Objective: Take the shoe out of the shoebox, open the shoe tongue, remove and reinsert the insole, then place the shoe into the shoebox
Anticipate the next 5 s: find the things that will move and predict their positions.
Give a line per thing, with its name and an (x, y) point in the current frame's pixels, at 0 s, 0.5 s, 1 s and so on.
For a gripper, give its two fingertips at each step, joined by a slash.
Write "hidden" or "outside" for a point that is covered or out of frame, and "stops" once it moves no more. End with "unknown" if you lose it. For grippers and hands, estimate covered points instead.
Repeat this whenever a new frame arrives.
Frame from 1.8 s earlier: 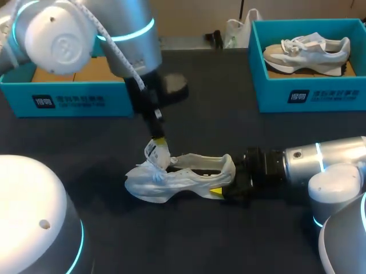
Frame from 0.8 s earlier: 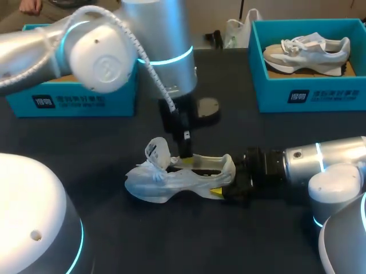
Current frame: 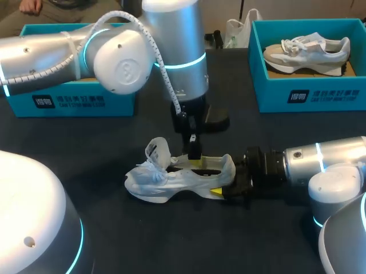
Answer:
black and blue insole: (183, 176) (183, 176) (183, 176) (183, 176) (183, 176) (183, 176) (184, 174) (185, 172) (187, 170) (190, 167) (198, 162)
robot's left gripper: (198, 165)/(197, 166) (205, 169)/(205, 170) (199, 176)/(199, 176) (187, 179)/(187, 179) (184, 181)/(184, 186) (188, 177)/(186, 188) (187, 176)/(186, 181) (189, 172)/(189, 173) (185, 164)/(185, 164) (183, 159)/(183, 159) (189, 156)/(189, 157)

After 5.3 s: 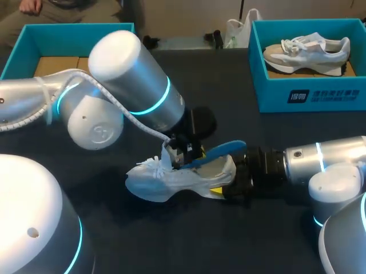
black and blue insole: (202, 160) (202, 160) (202, 160) (202, 160) (202, 160) (202, 160) (202, 160) (208, 155) (227, 139) (228, 115) (222, 86)
robot's left gripper: (202, 156)/(202, 157) (206, 142)/(209, 166) (204, 139)/(211, 167) (206, 143)/(215, 167) (208, 147)/(216, 166) (211, 148)/(219, 167) (213, 152)/(218, 162) (220, 154)/(221, 155) (244, 133)/(245, 134) (254, 101)/(254, 102) (240, 84)/(239, 85)

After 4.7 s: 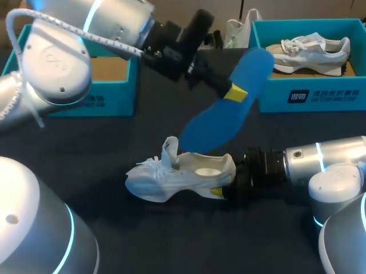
black and blue insole: (226, 105) (217, 75) (181, 62) (180, 61) (178, 66) stops
robot's left gripper: (243, 96)/(243, 98) (233, 56)/(233, 57) (191, 42)/(191, 43) (191, 42)/(191, 43) (186, 45)/(186, 46) stops
robot's right gripper: (211, 191)/(212, 170) (211, 191)/(212, 170) (211, 191)/(212, 170) (211, 191)/(212, 170) (211, 191)/(212, 170) (226, 191)/(228, 168) (239, 187)/(241, 164) (233, 177)/(237, 154) (227, 176)/(230, 150) (221, 171)/(224, 144) (213, 164)/(214, 139)

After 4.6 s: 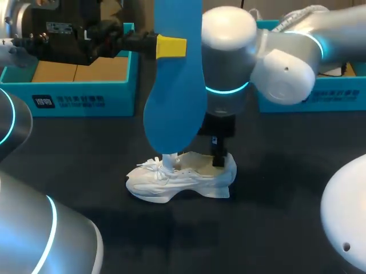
white sneaker: (180, 177) (180, 175) (181, 174) (178, 169) (172, 161) (174, 159) (182, 161) (189, 163) (194, 165) (196, 166) (197, 166)
robot's right gripper: (219, 167)/(222, 140) (212, 166)/(213, 141) (212, 166)/(212, 152) (208, 159)/(208, 158) (204, 158)/(205, 157) (201, 167)/(202, 167) (201, 177)/(202, 177) (208, 185)/(209, 185) (214, 186)/(215, 186) (205, 179)/(220, 180) (203, 167)/(234, 165)

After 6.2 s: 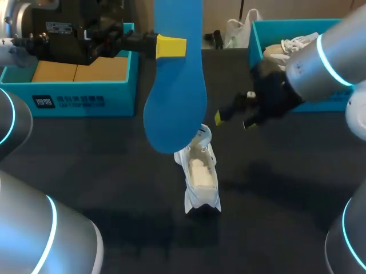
black and blue insole: (176, 68) (177, 62) (178, 56) (178, 55) (178, 59) (178, 64) (178, 64) (183, 62) (189, 69) (192, 72) (194, 78)
robot's left gripper: (185, 48)/(185, 49) (185, 48)/(185, 48) (181, 37)/(181, 38) (185, 45)/(185, 48) (181, 63)/(181, 66) (179, 72)/(179, 74) (183, 73)/(183, 74) (190, 77)/(190, 78) (195, 77)/(195, 78) (200, 84)/(200, 85) (202, 87)/(202, 88)
robot's right gripper: (217, 122)/(243, 125) (225, 105)/(242, 113) (227, 87)/(237, 103) (230, 82)/(238, 99) (229, 65)/(233, 88) (230, 59)/(233, 85) (236, 57)/(237, 84) (233, 54)/(234, 79) (228, 53)/(230, 77) (212, 53)/(218, 78) (203, 59)/(209, 82)

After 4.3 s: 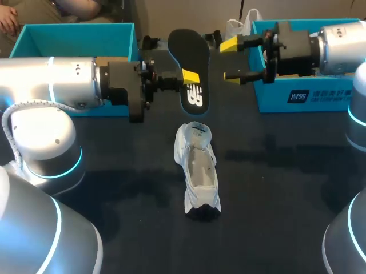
black and blue insole: (191, 70) (193, 76) (194, 78) (194, 77) (194, 75) (195, 74) (197, 83) (198, 91) (197, 95) stops
robot's left gripper: (198, 80)/(198, 81) (202, 87)/(202, 88) (202, 87)/(202, 88) (203, 87)/(202, 88) (203, 87)/(202, 88) (201, 83)/(199, 89) (167, 61)/(159, 85) (160, 56)/(150, 81) (170, 30)/(149, 55) (192, 24)/(161, 45) (219, 26)/(182, 38)
robot's right gripper: (221, 51)/(225, 76) (205, 56)/(211, 81) (201, 67)/(204, 80) (198, 68)/(200, 76) (198, 69)/(199, 73) (199, 70)/(199, 72) (203, 80)/(203, 81) (203, 86)/(203, 87) (201, 92)/(201, 93) stops

